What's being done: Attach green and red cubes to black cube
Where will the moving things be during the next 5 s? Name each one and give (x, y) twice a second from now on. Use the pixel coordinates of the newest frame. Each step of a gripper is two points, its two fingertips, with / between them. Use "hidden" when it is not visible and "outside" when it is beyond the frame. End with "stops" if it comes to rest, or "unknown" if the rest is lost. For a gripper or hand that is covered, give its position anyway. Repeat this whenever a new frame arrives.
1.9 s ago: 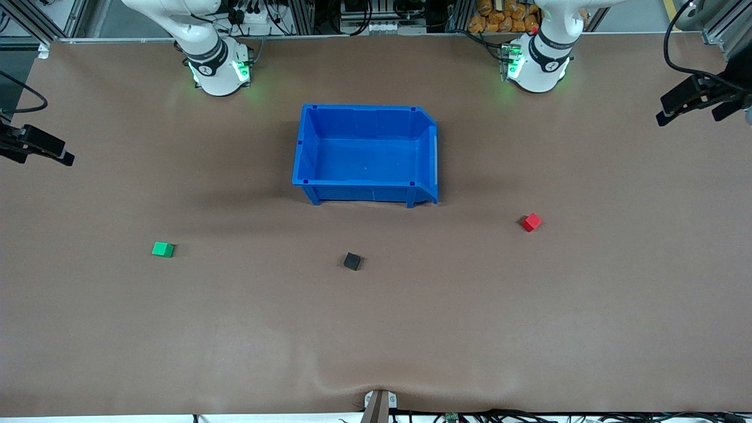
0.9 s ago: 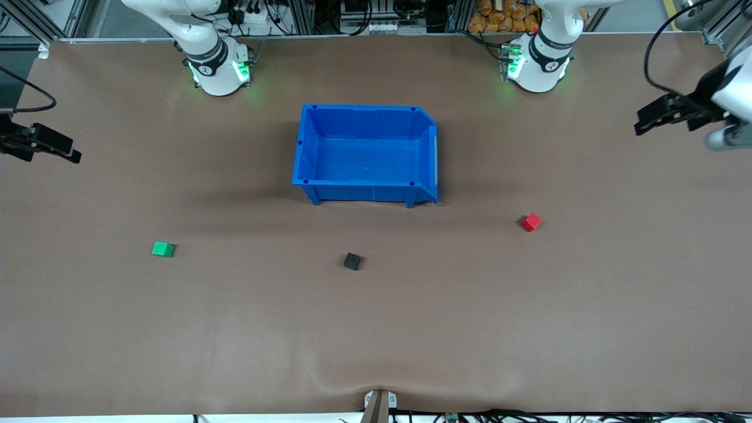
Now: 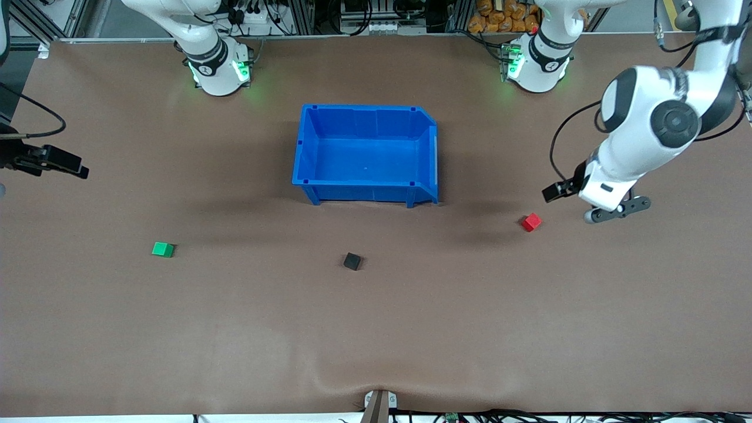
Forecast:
green cube: (163, 249) (163, 249) (163, 249) (163, 249) (163, 249) (163, 249) (164, 249) (166, 250) (163, 266) (243, 280) (308, 266)
red cube: (531, 222) (531, 222) (531, 222) (531, 222) (531, 222) (506, 242) (478, 259) (447, 273) (421, 274) (397, 275) (385, 270)
left gripper: (88, 174)/(40, 173) (100, 200)/(54, 202) (124, 219)/(81, 222) (148, 239)/(109, 241) (173, 254)/(139, 255) (179, 249)/(145, 250) (180, 246)/(149, 248) (176, 243)/(149, 248) (170, 253)/(149, 266) (251, 267)/(233, 287) (316, 257)/(298, 275)
right gripper: (545, 197)/(580, 194) (530, 227)/(550, 221) (530, 229)/(546, 220) (530, 230)/(543, 219) (530, 231)/(541, 219) (507, 251)/(515, 236) (481, 269)/(487, 252) (452, 284)/(456, 266) (427, 287)/(429, 267) (403, 286)/(404, 267) (392, 281)/(392, 263)

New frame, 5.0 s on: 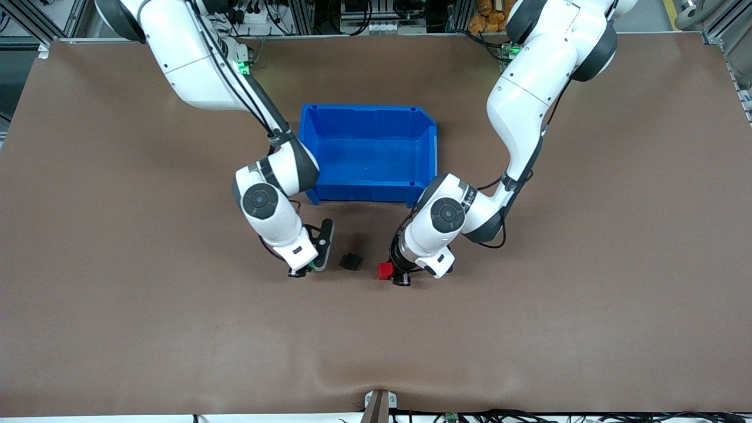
green cube: (308, 266) hidden hidden hidden hidden (337, 257) stops
red cube: (385, 270) (382, 267) (382, 267) (381, 267) (380, 267) (375, 265) (373, 262) (369, 259) stops
left gripper: (316, 257)/(298, 275) (328, 252)/(310, 269) (336, 250)/(320, 271) (340, 250)/(326, 273) (342, 254)/(323, 283) (295, 256)/(271, 289) (194, 250)/(159, 284) (115, 215)/(68, 240) (87, 162)/(35, 169) (88, 144)/(37, 144) (97, 136)/(47, 137)
right gripper: (392, 281)/(392, 263) (389, 278)/(389, 260) (389, 277)/(389, 260) (388, 277)/(388, 260) (387, 277)/(387, 259) (383, 275)/(383, 256) (380, 273)/(380, 254) (376, 269)/(377, 251) (373, 268)/(374, 250) stops

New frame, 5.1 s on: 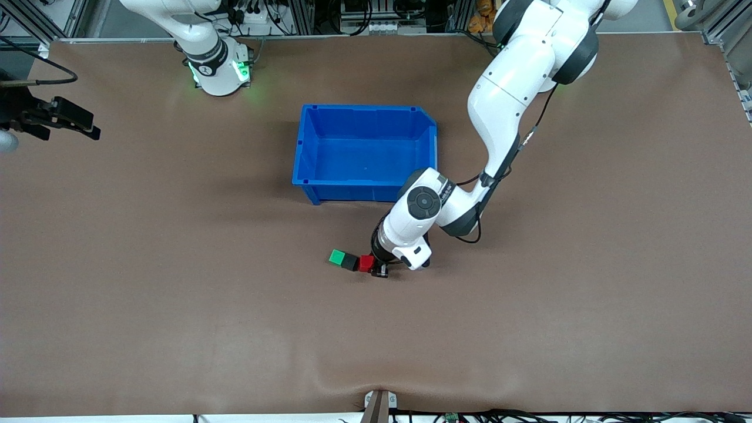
left gripper: (99, 135)/(48, 136) (90, 135)/(38, 136) (91, 133)/(38, 134) (104, 130)/(52, 132) (114, 127)/(63, 129) (114, 127)/(62, 129) (100, 125)/(47, 126) (85, 122)/(32, 123) (75, 121)/(21, 121) stops
right gripper: (371, 274)/(372, 256) (369, 273)/(371, 255) (366, 272)/(368, 254) (365, 270)/(366, 253) (366, 264)/(366, 245) (389, 257)/(394, 239) (469, 218)/(490, 201) (549, 180)/(585, 163) (622, 147)/(672, 130) (654, 124)/(714, 114) (637, 109)/(694, 99)

